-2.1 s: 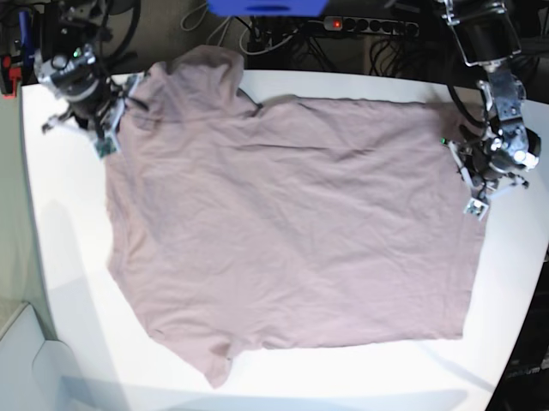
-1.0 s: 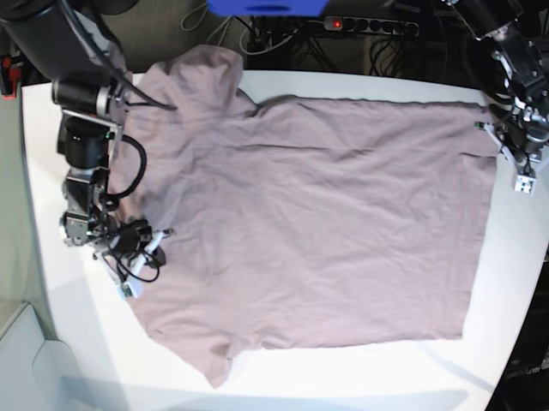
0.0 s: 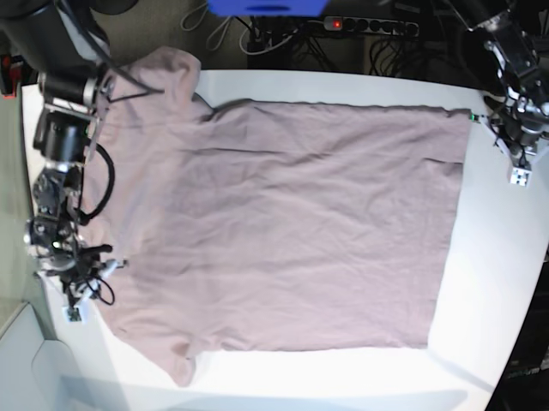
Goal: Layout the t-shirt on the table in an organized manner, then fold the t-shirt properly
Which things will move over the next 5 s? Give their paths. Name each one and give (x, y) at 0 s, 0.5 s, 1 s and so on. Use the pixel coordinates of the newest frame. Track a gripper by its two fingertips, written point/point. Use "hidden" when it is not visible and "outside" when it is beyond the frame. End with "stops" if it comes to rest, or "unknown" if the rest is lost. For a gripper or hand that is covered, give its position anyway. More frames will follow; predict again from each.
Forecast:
mauve t-shirt: (256, 221) (256, 221) (256, 221) (256, 221) (256, 221) (256, 221) (256, 221) (256, 221) (256, 230) (256, 247) (256, 256)
robot's left gripper: (503, 149)/(503, 149) (523, 143)/(488, 137) (498, 125)/(465, 123) (471, 135)/(446, 134) (459, 134)/(458, 134) (458, 134)/(456, 134) (457, 134)/(456, 134) (459, 134)/(458, 134) (467, 150)/(466, 150) (472, 193)/(471, 193) (468, 201)/(467, 201)
robot's right gripper: (101, 293)/(100, 293) (98, 198)/(88, 201) (57, 115)/(31, 120) (62, 98)/(36, 103) (99, 90)/(73, 96) (116, 91)/(90, 97) (121, 89)/(96, 95) (114, 98)/(113, 98) (88, 129)/(87, 129) (81, 185)/(80, 186) (89, 215)/(87, 216)

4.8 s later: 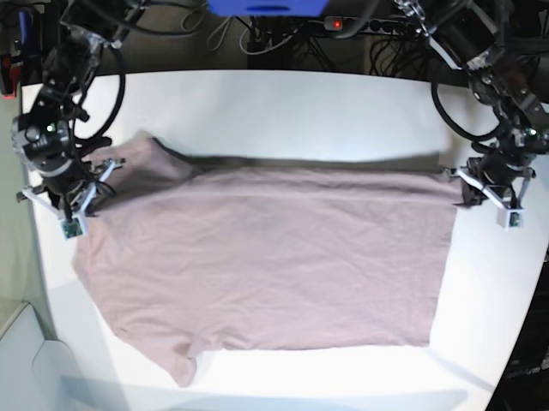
robot's left gripper: (468, 203)/(467, 203) (467, 221)/(466, 221) (462, 242)/(461, 242) (467, 246)/(466, 246) (467, 246)/(466, 246) (470, 240)/(467, 241) (482, 226)/(446, 230) (488, 203)/(453, 208) (483, 201)/(450, 208) (460, 207)/(446, 208) (452, 207)/(451, 207)
robot's right gripper: (90, 212)/(89, 213) (86, 227)/(85, 227) (106, 235)/(105, 235) (101, 252)/(100, 252) (102, 250)/(101, 250) (113, 246)/(90, 252) (105, 218)/(81, 225) (97, 196)/(73, 203) stops

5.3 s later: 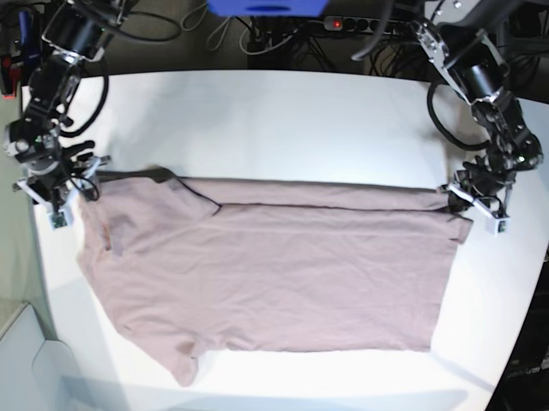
mauve t-shirt: (259, 264) (259, 264) (259, 264) (261, 265) (264, 267) (268, 274) (269, 252) (265, 216) (262, 188) (262, 181) (262, 179)
robot's left gripper: (452, 207)/(451, 207) (452, 207)/(451, 207) (452, 207)/(451, 207) (452, 207)/(451, 207) (476, 217)/(475, 217) (478, 251)/(476, 251) (486, 201)/(484, 201) (473, 149)/(471, 149) (478, 119)/(476, 119) stops
robot's right gripper: (93, 197)/(70, 202) (90, 190)/(68, 195) (96, 185)/(74, 190) (89, 184)/(87, 184) (61, 221)/(59, 222) (75, 252)/(74, 252) (71, 198)/(69, 199) (65, 147)/(63, 148) (73, 112)/(71, 112) (75, 95)/(74, 95) (75, 95)/(73, 95)

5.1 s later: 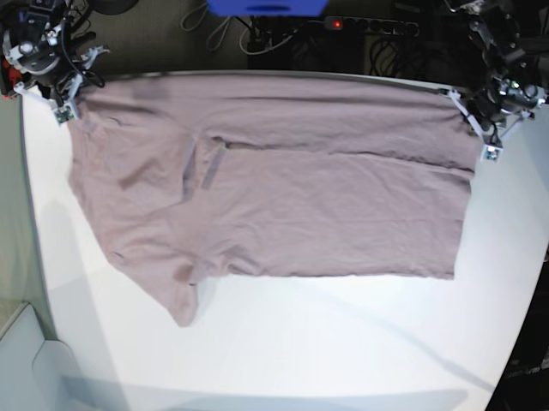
robot's left gripper: (469, 118)/(467, 117) (470, 117)/(468, 116) (470, 117)/(468, 117) (468, 117)/(466, 116) (479, 119)/(456, 114) (512, 139)/(488, 137) (509, 186)/(483, 183) (510, 232)/(473, 232) (505, 236)/(470, 237) (505, 239)/(470, 241) (502, 242)/(467, 244)
robot's right gripper: (75, 95)/(73, 95) (70, 94)/(65, 96) (70, 94)/(65, 96) (70, 94)/(65, 96) (77, 94)/(57, 102) (45, 125)/(24, 130) (78, 205)/(53, 214) (110, 256)/(88, 260) (135, 268)/(115, 270) (124, 266)/(103, 268) (117, 253)/(102, 255)

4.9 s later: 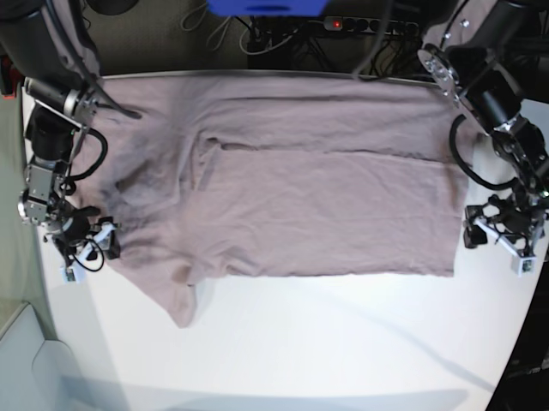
mauve t-shirt: (262, 178) (262, 178) (262, 178) (262, 178) (262, 178) (260, 178) (257, 175) (256, 167) (256, 152) (256, 131) (257, 124)
robot's left gripper: (501, 240)/(466, 242) (471, 257)/(439, 259) (457, 263)/(426, 267) (441, 263)/(410, 260) (425, 260)/(424, 260) (426, 256)/(425, 256) (433, 249)/(431, 249) (446, 247)/(445, 247) (464, 216)/(462, 215) (478, 178)/(477, 177) (475, 150)/(474, 150)
robot's right gripper: (119, 254)/(100, 256) (111, 254)/(110, 254) (111, 254)/(110, 254) (111, 254)/(110, 254) (111, 254)/(110, 254) (101, 261)/(99, 261) (76, 256)/(75, 256) (65, 235)/(63, 236) (59, 202)/(57, 202) (70, 155)/(68, 156) (76, 131)/(74, 131)

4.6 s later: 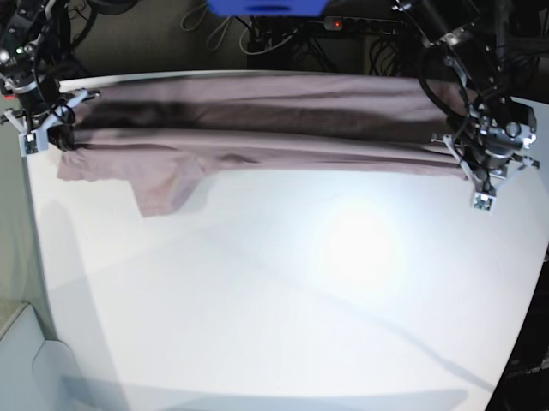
mauve t-shirt: (256, 127) (257, 123) (257, 122) (257, 121) (257, 121) (257, 121) (259, 122) (263, 125) (266, 128) stops
robot's left gripper: (476, 169)/(475, 169) (476, 146)/(474, 145) (465, 124)/(464, 123) (489, 129)/(462, 119) (491, 128)/(460, 118) (491, 129)/(460, 119) (490, 144)/(459, 135) (487, 161)/(457, 152) stops
robot's right gripper: (69, 149)/(67, 149) (76, 131)/(75, 132) (79, 130)/(77, 130) (85, 127)/(71, 129) (53, 149)/(29, 150) (133, 202)/(110, 209) (174, 191)/(153, 199) (175, 202)/(154, 210) (176, 201)/(158, 207) (147, 196)/(146, 197) (97, 179)/(95, 180)

